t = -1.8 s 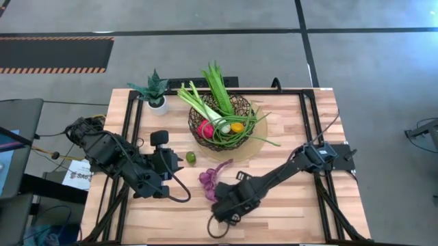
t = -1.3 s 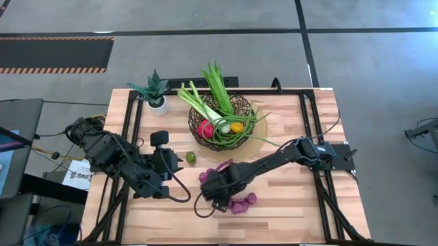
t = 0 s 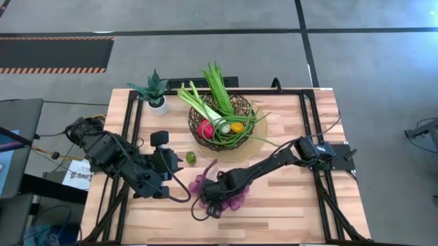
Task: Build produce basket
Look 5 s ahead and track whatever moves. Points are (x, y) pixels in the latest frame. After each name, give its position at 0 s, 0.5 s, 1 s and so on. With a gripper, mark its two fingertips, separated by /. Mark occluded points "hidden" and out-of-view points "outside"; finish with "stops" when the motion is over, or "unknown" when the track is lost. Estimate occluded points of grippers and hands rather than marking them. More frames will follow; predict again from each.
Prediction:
purple onion string: (217, 192) (223, 161) (234, 123) (231, 126) (227, 129) stops
robot's left gripper: (182, 162)/(182, 167) (182, 162)/(182, 168) (182, 162)/(182, 167) (182, 162)/(182, 167) (181, 164)/(181, 170) (181, 163)/(181, 169) (181, 163)/(181, 169) (183, 157)/(184, 161) (186, 153)/(189, 161) (190, 149)/(194, 159) (188, 152)/(192, 161)
robot's right gripper: (212, 198)/(212, 197) (222, 180)/(222, 178) (233, 127)/(234, 125) (218, 114)/(219, 113) (216, 134)/(217, 133) (218, 146)/(221, 135) (221, 141)/(225, 129) (231, 145)/(235, 132) (247, 176)/(247, 159) (253, 187)/(251, 169) (254, 189)/(252, 171)

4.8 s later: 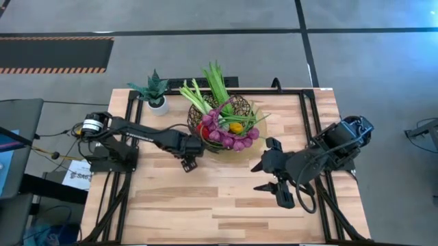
robot's left gripper: (184, 149)/(189, 159) (192, 154)/(197, 163) (192, 157)/(194, 162) (196, 169)/(196, 169) (211, 134)/(211, 135) (229, 110)/(229, 110) (229, 111)/(229, 112) (226, 117)/(226, 119) (219, 111)/(222, 119) (197, 126)/(199, 135) (157, 144)/(159, 155)
robot's right gripper: (254, 189)/(252, 171) (252, 187)/(251, 169) (252, 187)/(251, 169) (251, 187)/(250, 170) (251, 187)/(250, 170) (251, 188)/(249, 170) (251, 188)/(250, 170) (251, 188)/(250, 170) (251, 188)/(250, 170) (250, 180)/(248, 162) (282, 159)/(283, 147)

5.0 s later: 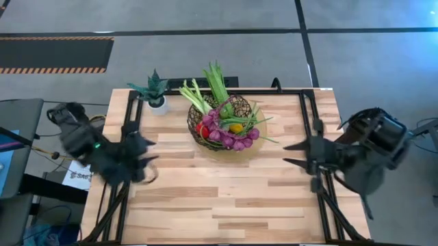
robot's left gripper: (157, 144)/(159, 155) (156, 160)/(157, 169) (180, 187)/(180, 187) (190, 169)/(190, 169) (180, 158)/(180, 158) (181, 155)/(181, 155) (180, 153)/(180, 153) (173, 152)/(173, 152) (170, 154)/(170, 154) stops
robot's right gripper: (282, 159)/(283, 147) (280, 169)/(280, 168) (256, 193)/(256, 193) (248, 157)/(248, 157) (258, 138)/(258, 138) (266, 139)/(266, 139) (275, 147)/(275, 147) (275, 148)/(275, 148) (273, 142)/(273, 142) stops

